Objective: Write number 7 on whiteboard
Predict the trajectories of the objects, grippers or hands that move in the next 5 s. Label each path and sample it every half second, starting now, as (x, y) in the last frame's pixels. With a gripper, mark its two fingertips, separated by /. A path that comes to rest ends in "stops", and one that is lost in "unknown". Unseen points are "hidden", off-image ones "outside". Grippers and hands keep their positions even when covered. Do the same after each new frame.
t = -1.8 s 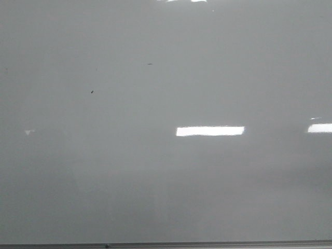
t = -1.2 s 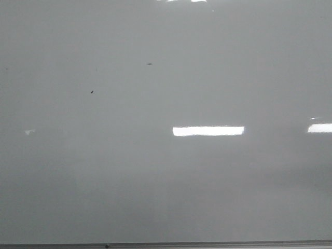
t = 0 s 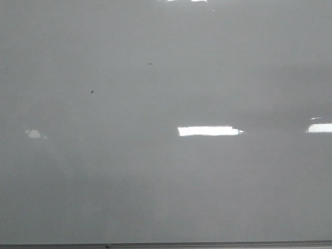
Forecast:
black whiteboard marker with taped red piece: hidden hidden hidden hidden hidden hidden hidden (2, 37) (52, 63) (109, 85) (126, 83)
left gripper: outside outside outside outside outside outside outside outside (80, 136)/(72, 114) (95, 138)/(86, 114) (113, 137)/(103, 110)
right gripper: outside outside outside outside outside outside outside outside outside (202, 80)/(236, 100) (164, 87)/(195, 102)

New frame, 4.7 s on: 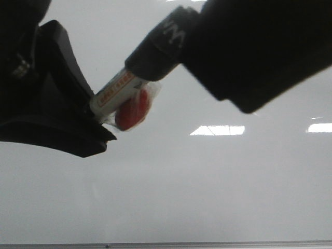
black whiteboard marker with taped red piece: (122, 85) (130, 81) (134, 77) (114, 50) (108, 44) (113, 38) (131, 40) (148, 73) (165, 106) (166, 116) (105, 48)
left gripper: (109, 140)/(100, 113) (117, 135)/(106, 106) (124, 128)/(111, 102) (101, 92)/(93, 70) outside outside outside outside outside outside outside
right gripper: (202, 80)/(236, 100) (129, 92)/(159, 104) (145, 70)/(168, 83) (131, 45)/(154, 58) (125, 37)/(147, 51) (126, 30)/(142, 41) (137, 34)/(145, 39) (154, 66)/(162, 71) (171, 99)/(179, 103) (173, 108)/(183, 113) (118, 34)/(136, 44)

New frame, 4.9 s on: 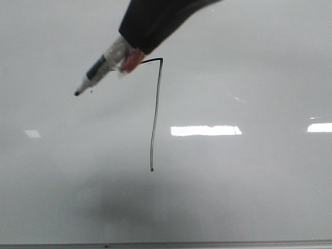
black whiteboard marker with taped red piece: (116, 52) (59, 32) (8, 16) (9, 18) hidden hidden hidden hidden hidden hidden hidden
right gripper: (128, 40)/(143, 49) (79, 11)/(103, 23) (42, 0)/(55, 5) (32, 0)/(44, 2) outside outside outside outside outside outside outside

